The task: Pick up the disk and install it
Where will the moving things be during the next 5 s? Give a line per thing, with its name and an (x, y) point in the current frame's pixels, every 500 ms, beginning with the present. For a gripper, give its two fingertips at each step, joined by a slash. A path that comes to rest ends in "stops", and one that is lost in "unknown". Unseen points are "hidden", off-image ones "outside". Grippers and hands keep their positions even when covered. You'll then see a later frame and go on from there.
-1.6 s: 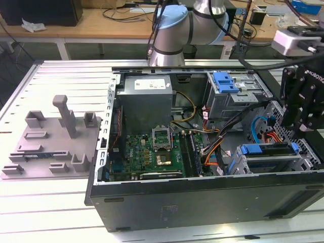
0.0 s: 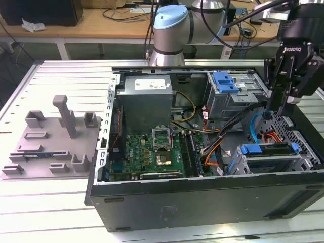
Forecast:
gripper: (273, 110)/(285, 115) (274, 110)/(285, 115) (275, 110)/(286, 115) (279, 111)/(291, 116) (271, 112)/(282, 117) (268, 114)/(279, 119) (268, 114)/(279, 120) (268, 116)/(278, 121) stops

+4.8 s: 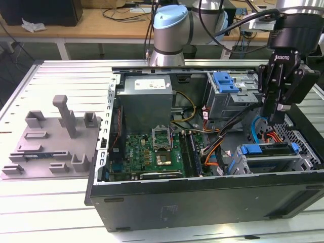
gripper: (267, 117)/(276, 122) (268, 117)/(277, 123) (269, 119)/(275, 123) (268, 119)/(275, 123) (270, 120)/(273, 122) (271, 120)/(273, 121) (271, 121)/(273, 122) (270, 121)/(272, 122) (271, 123)/(273, 124) (273, 125)/(274, 126) (274, 126)/(275, 128)

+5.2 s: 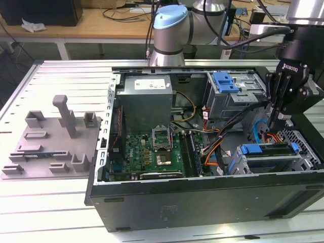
gripper: (274, 127)/(276, 129) (275, 130)/(276, 131) (274, 130)/(276, 132) (273, 130)/(275, 132) (273, 132)/(275, 134) (273, 134)/(275, 136) (273, 135)/(275, 137) stops

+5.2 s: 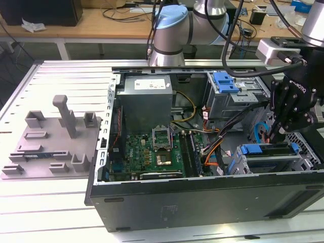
gripper: (274, 137)/(275, 139) (274, 137)/(275, 139) (274, 138)/(275, 140) (274, 138)/(275, 140) (273, 138)/(275, 141) (273, 139)/(275, 141) (273, 139)/(275, 141) (273, 140)/(274, 142) (272, 140)/(274, 142) (271, 141)/(273, 144) (270, 142)/(272, 144)

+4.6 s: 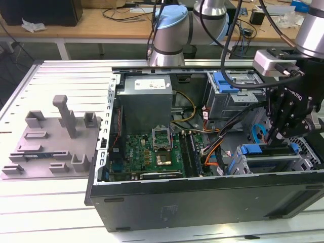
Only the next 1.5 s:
gripper: (271, 142)/(273, 144) (269, 142)/(271, 144) (268, 137)/(275, 147) (270, 134)/(277, 144)

